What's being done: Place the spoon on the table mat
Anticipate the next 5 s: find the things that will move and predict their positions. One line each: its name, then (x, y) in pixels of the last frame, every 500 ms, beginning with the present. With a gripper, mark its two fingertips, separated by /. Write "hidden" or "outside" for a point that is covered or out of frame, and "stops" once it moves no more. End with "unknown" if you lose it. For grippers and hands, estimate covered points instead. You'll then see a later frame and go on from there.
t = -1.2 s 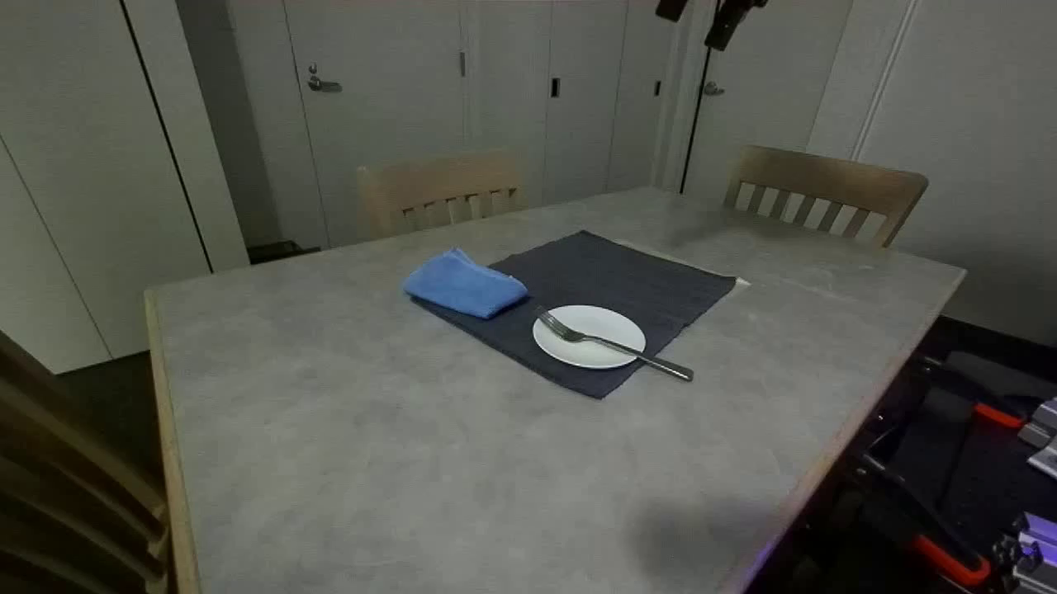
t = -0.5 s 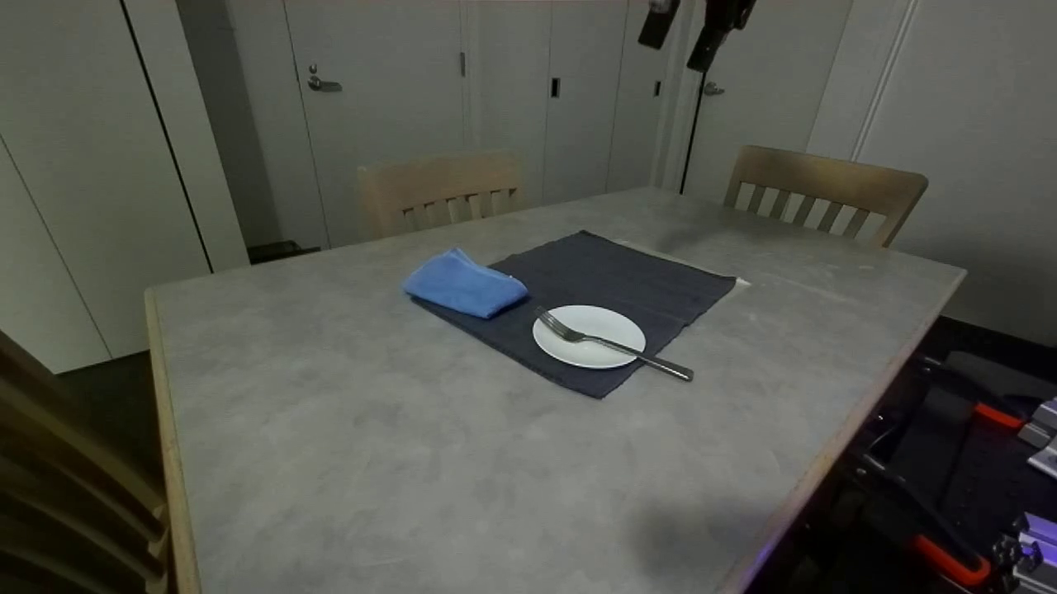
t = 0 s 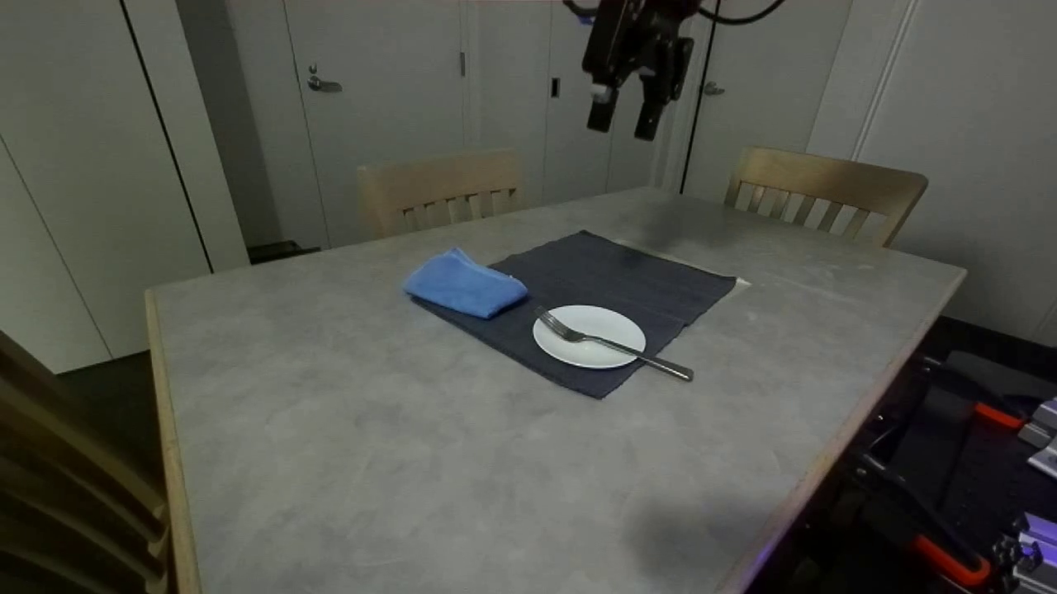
gripper: (640, 136)/(600, 129) (625, 187)/(589, 183) (622, 193)/(587, 193) (607, 222)/(573, 231) (615, 244)/(579, 257) (634, 279)/(598, 291) (632, 283)/(595, 303) (619, 291)/(584, 318) (612, 313)/(580, 343) (611, 318)/(583, 346) (605, 329)/(591, 343)

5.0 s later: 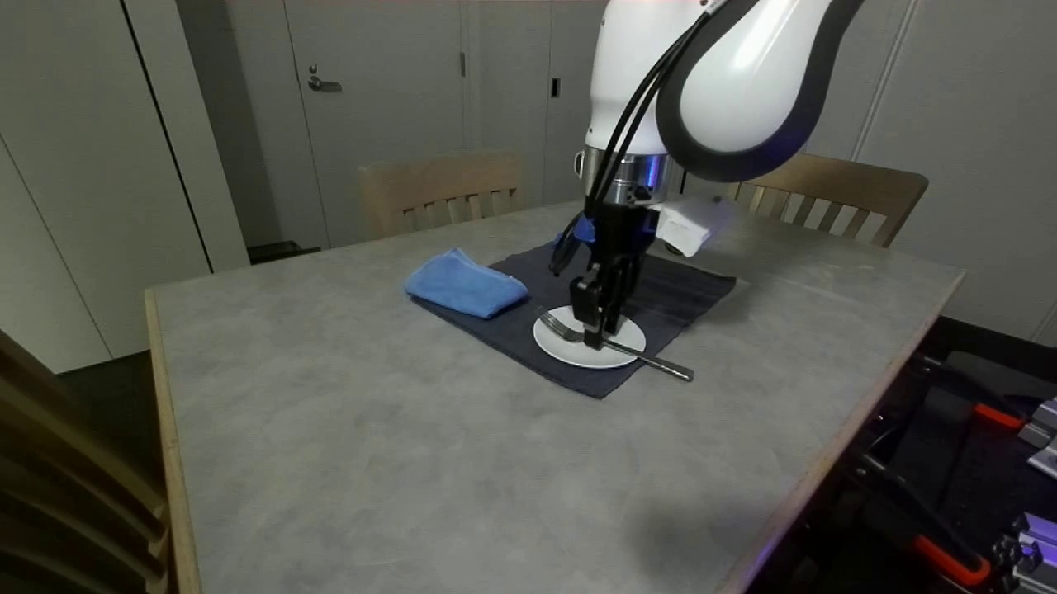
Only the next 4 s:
silver fork: (614, 345) (621, 342) (619, 342) (604, 310) (628, 275) (636, 285) (639, 302) (629, 309) (628, 309)
gripper: (605, 329)/(591, 343) (602, 333)/(600, 336) (600, 334)/(597, 336) (584, 304)/(581, 306) (609, 262)/(606, 264) (640, 277)/(637, 278) (627, 292)/(624, 293) (614, 300)/(611, 302) (620, 291)/(594, 304)

